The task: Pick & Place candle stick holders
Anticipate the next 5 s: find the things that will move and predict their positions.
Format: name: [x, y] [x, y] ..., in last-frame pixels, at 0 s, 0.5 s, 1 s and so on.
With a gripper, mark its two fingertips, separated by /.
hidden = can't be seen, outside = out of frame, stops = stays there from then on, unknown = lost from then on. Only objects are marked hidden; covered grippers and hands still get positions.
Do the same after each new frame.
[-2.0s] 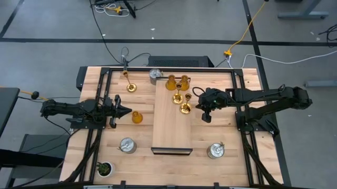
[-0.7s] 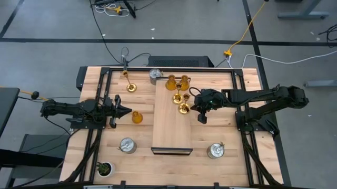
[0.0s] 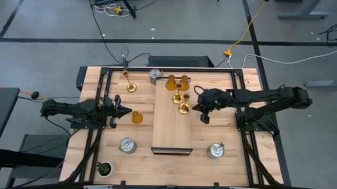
robot's right gripper: [192, 108]/[192, 108] [193, 109]/[194, 108] [196, 121]/[196, 120] [199, 130]/[199, 129] [203, 136]/[203, 135] [207, 142]/[204, 137] [213, 145]/[207, 132] [213, 147]/[206, 133] [216, 147]/[208, 132] [220, 151]/[211, 137] [223, 158]/[213, 144]

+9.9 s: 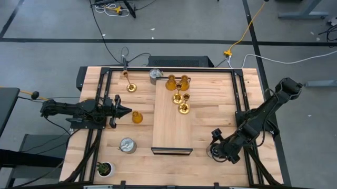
silver metal tin: [215, 151] [214, 153] [213, 152] [213, 147] [211, 139] [200, 133] [195, 132] [187, 133] [183, 134] [184, 135] [183, 138]
robot's right gripper: [219, 158]/[211, 145] [219, 161]/[210, 148] [221, 160]/[211, 146] [220, 154]/[212, 140] [215, 145]/[208, 130] [205, 141]/[200, 126] [197, 139]/[193, 123] [189, 140]/[186, 124] [184, 141]/[181, 126] [185, 142]/[181, 126] [186, 146]/[181, 130]

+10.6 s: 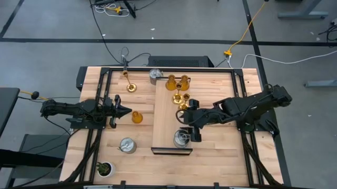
robot's right gripper: [180, 128]/[180, 118] [182, 124]/[182, 122] [182, 125]/[182, 125] [182, 127]/[182, 127] [183, 128]/[183, 128] [183, 129]/[183, 129] [183, 130]/[183, 130] [183, 124]/[183, 124] [188, 106]/[188, 106] [191, 102]/[191, 102] [193, 97]/[193, 97]

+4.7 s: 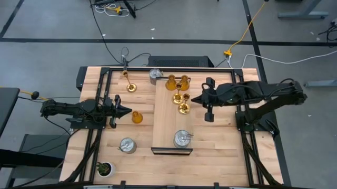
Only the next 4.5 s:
robot's right gripper: [192, 100]/[192, 100] [195, 95]/[195, 95] [198, 95]/[198, 95] [199, 99]/[199, 99] [201, 103]/[201, 102] [205, 106]/[205, 105] [207, 108]/[207, 107] [209, 108]/[209, 107] [210, 112]/[210, 111] [212, 112]/[212, 111]

